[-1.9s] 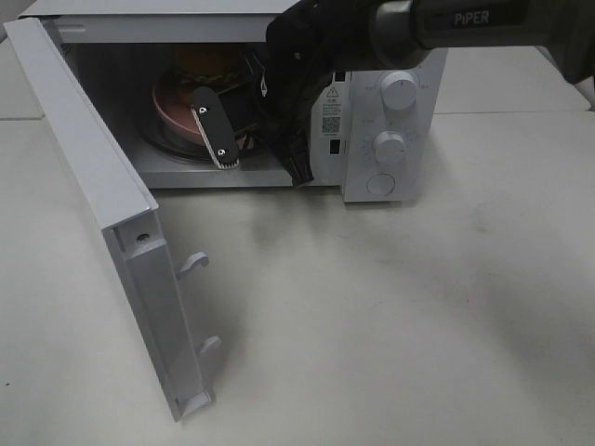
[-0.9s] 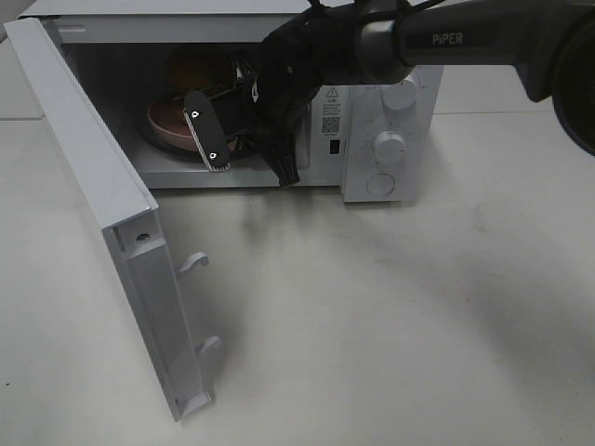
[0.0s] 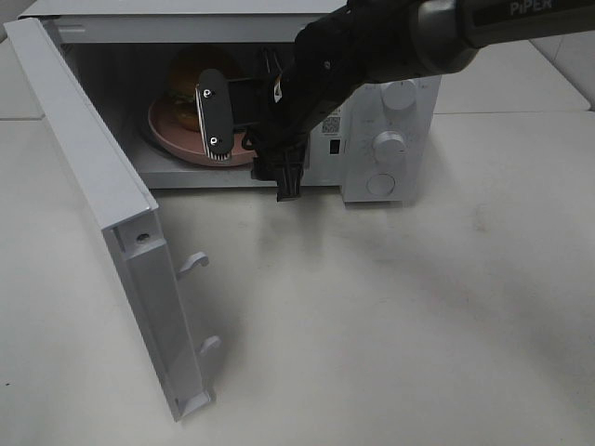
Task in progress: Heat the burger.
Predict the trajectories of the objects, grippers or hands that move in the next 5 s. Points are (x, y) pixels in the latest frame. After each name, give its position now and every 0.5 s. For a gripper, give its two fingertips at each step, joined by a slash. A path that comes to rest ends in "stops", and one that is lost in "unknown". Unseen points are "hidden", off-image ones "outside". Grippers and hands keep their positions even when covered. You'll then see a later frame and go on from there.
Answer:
right gripper: (260, 110)/(261, 171) (283, 116)/(283, 180) (310, 123)/(308, 191) (355, 135)/(344, 208) (422, 166)/(393, 242) (523, 204)/(476, 267) (593, 256)/(592, 314) outside outside outside outside

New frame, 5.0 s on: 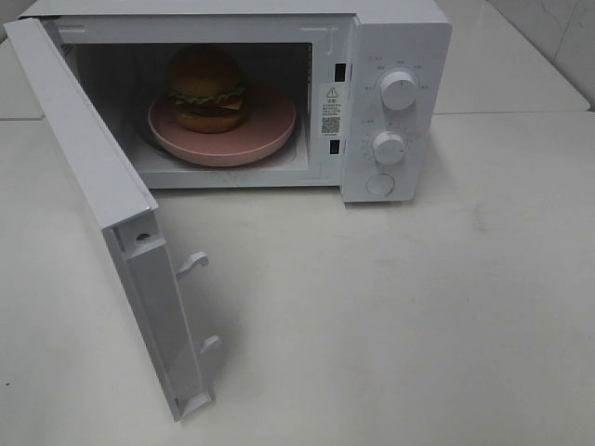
white microwave door: (110, 200) (110, 200) (110, 200) (110, 200) (110, 200) (110, 200) (110, 200) (110, 200) (153, 170) (187, 134) (190, 121)
left gripper: outside outside outside outside outside outside outside outside outside (154, 122)/(160, 129) (200, 92)/(206, 98)

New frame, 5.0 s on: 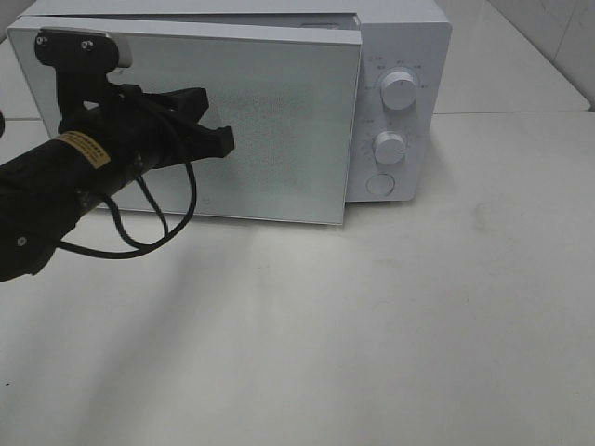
left gripper: (197, 94)/(204, 99) (239, 66)/(246, 71) (254, 69)/(262, 73) (245, 132)/(253, 138) (189, 185)/(200, 191) (30, 177)/(45, 182) outside outside outside outside outside

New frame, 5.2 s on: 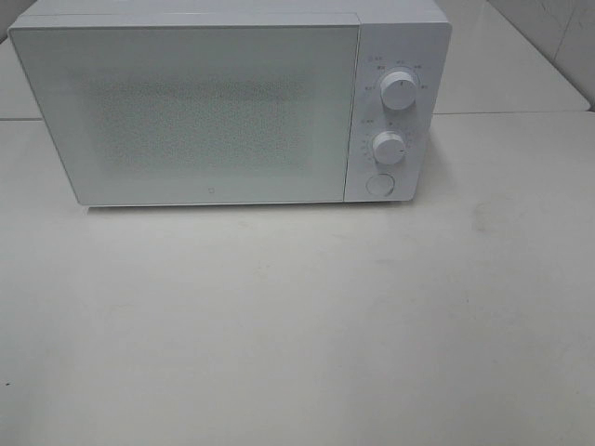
right gripper: outside outside outside outside outside outside outside (549, 103)/(558, 91) (511, 145)/(519, 135) (448, 155)/(468, 156) (408, 144)/(444, 151)

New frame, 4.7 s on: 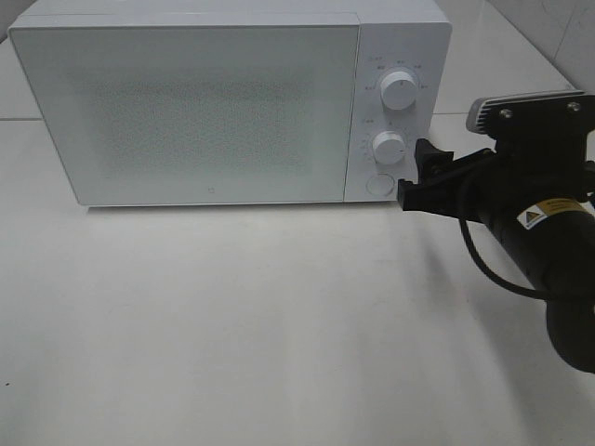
right gripper: (421, 145)/(448, 153) (400, 144)/(442, 150) (378, 142)/(436, 146) (357, 141)/(430, 143) (358, 141)/(428, 143) (356, 141)/(425, 143) (358, 142)/(419, 143) (372, 147)/(405, 148) (372, 146)/(405, 148) (372, 144)/(405, 151) (374, 141)/(403, 154)

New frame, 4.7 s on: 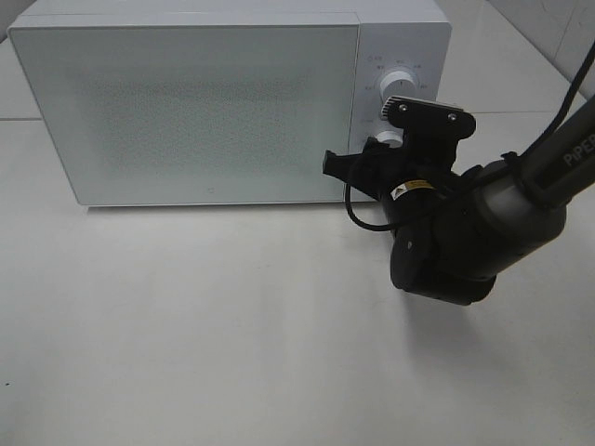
right gripper: (373, 143)/(404, 152) (376, 140)/(402, 156) (378, 136)/(400, 159) (382, 133)/(396, 162) (388, 132)/(390, 164) (392, 132)/(385, 164) (394, 132)/(382, 164) (394, 132)/(382, 164) (403, 117)/(389, 178) (382, 139)/(396, 190) (355, 167)/(385, 180)

